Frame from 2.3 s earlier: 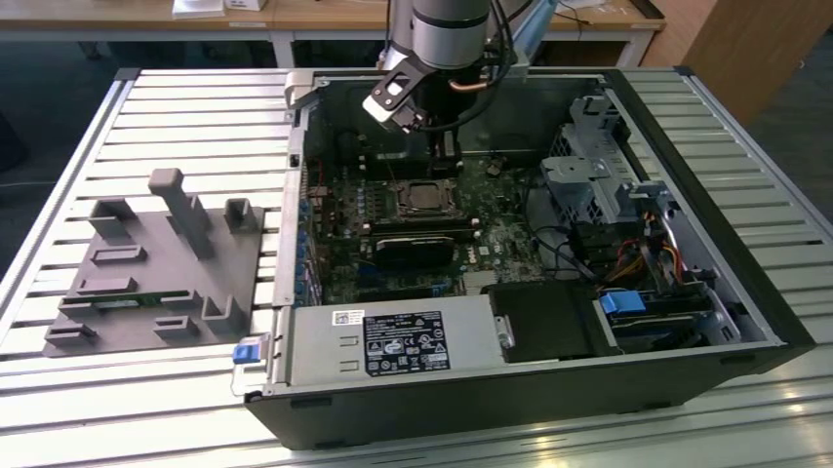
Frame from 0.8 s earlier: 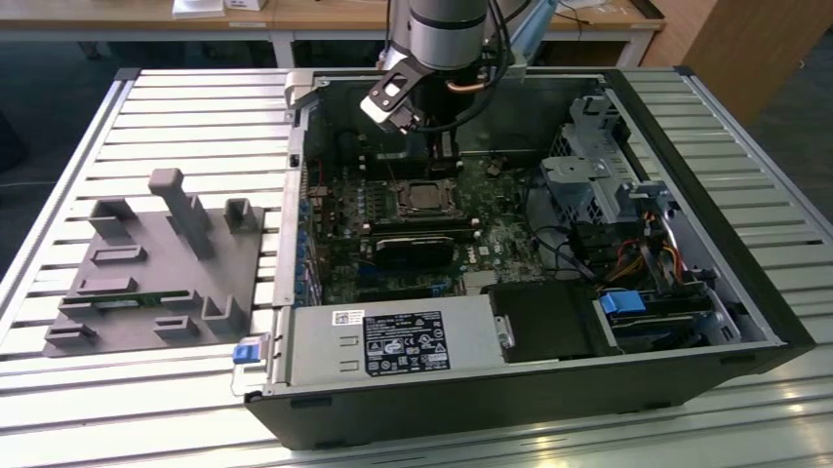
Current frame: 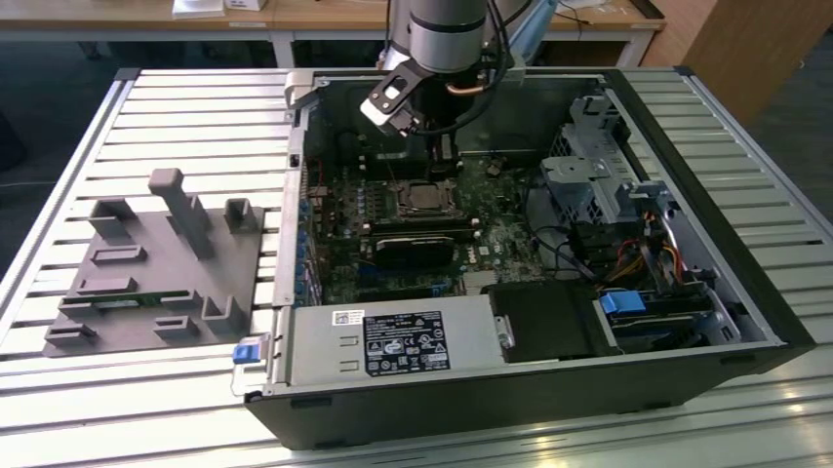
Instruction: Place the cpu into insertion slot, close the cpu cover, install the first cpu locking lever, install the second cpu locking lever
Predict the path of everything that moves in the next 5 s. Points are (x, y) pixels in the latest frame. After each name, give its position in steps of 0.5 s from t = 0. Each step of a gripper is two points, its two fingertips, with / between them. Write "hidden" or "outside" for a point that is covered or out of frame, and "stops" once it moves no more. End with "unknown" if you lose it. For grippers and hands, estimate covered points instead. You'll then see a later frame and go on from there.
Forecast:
gripper: (435, 187)/(435, 187) (434, 188)/(434, 187) (432, 189)/(432, 188) (432, 190)/(432, 189) (432, 190)/(432, 190) (431, 191)/(431, 191) (431, 193)/(431, 192) (428, 194)/(428, 194) (426, 196)/(426, 196) stops

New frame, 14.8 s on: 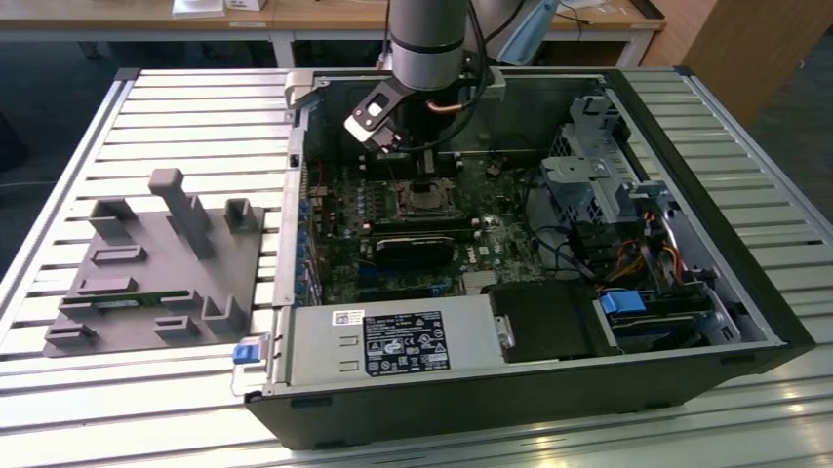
gripper: (421, 198)/(421, 197) (422, 191)/(422, 190) (423, 181)/(423, 181) (424, 170)/(424, 170) stops

